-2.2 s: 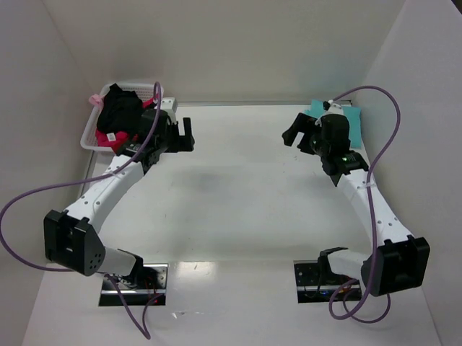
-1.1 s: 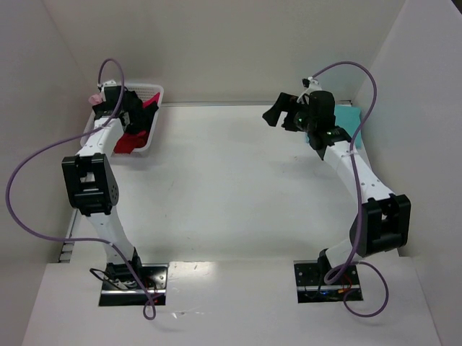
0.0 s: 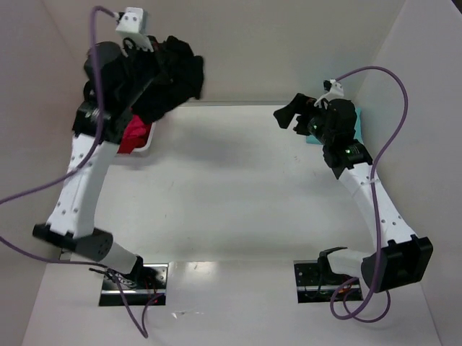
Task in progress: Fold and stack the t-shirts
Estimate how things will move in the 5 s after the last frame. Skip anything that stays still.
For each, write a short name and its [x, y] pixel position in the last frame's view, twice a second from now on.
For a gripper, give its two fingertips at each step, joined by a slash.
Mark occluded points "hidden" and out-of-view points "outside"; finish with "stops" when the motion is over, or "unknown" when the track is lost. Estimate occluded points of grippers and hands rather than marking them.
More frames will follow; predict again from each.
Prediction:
black t-shirt: [160, 81] [200, 187] [226, 183] [253, 167] [264, 177] [264, 177] [264, 177] [265, 177] [256, 168] [196, 114] [178, 124]
left gripper: [152, 49]/[156, 52] [165, 114]/[163, 116] [223, 121]/[215, 122] [265, 123]/[253, 124] [239, 134]/[228, 135] [208, 140]/[199, 141] [206, 147]/[199, 146] [205, 155]/[200, 153] [199, 139]/[196, 137] [172, 33]/[169, 30] [136, 49]/[133, 44]
right gripper: [279, 125]/[296, 132] [296, 131]/[312, 139] [300, 139]/[316, 147] [299, 148]/[315, 157] [290, 162]/[306, 170] [284, 162]/[300, 172] [283, 163]/[298, 172] [283, 163]/[297, 172] [281, 161]/[297, 170] [278, 153]/[296, 164] [253, 160]/[271, 168]

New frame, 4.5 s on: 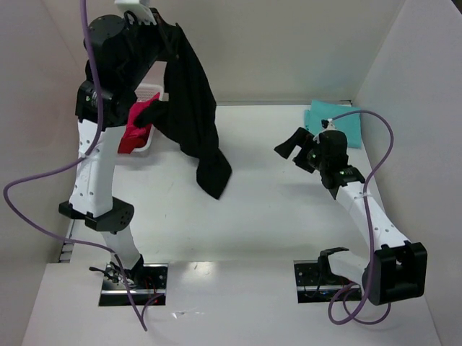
black t-shirt: [190, 110] [177, 125] [165, 142] [168, 184] [171, 172] [173, 160] [172, 156] [198, 137] [240, 111] [247, 113] [252, 116]
left gripper: [170, 30]/[167, 26] [133, 51]/[130, 46] [99, 71]/[96, 66] [144, 77]/[141, 73] [142, 79]/[139, 74] [139, 80]/[136, 76] [132, 84]/[129, 80] [135, 93]/[132, 89] [143, 102]/[141, 99] [137, 97]/[135, 93] [135, 97]/[133, 94]
right gripper: [277, 152]/[295, 163] [251, 161]/[269, 168] [225, 168]/[244, 173] [217, 164]/[241, 171] [215, 176]/[233, 181] [213, 185]/[224, 188] [203, 167]/[208, 170] [236, 121]/[237, 125] [299, 67]/[299, 73] [322, 72]/[322, 77] [335, 78]/[334, 83]

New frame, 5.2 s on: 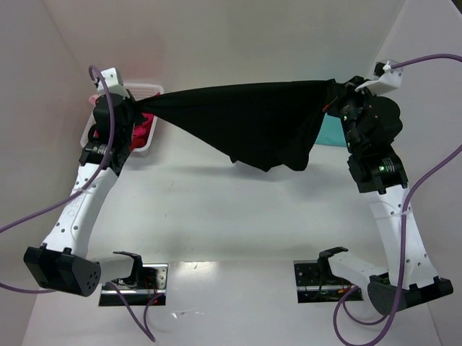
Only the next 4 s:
black t-shirt: [253, 120] [242, 124] [241, 131] [222, 158] [236, 157] [252, 125] [260, 159] [261, 186] [261, 186]
left gripper: [139, 105]/[136, 102] [124, 106]/[122, 102] [111, 116]/[109, 113] [117, 123]/[115, 119] [156, 123]/[154, 120] [161, 96]/[156, 94] [167, 107]/[154, 111] [171, 108]/[159, 113] [193, 129]/[180, 132]
right gripper: [330, 87]/[328, 92] [324, 88]/[323, 93] [318, 86]/[319, 91] [294, 114]/[296, 118] [286, 120]/[288, 124] [297, 91]/[298, 96] [287, 153]/[292, 158] [269, 179]/[287, 186] [269, 160]/[287, 169]

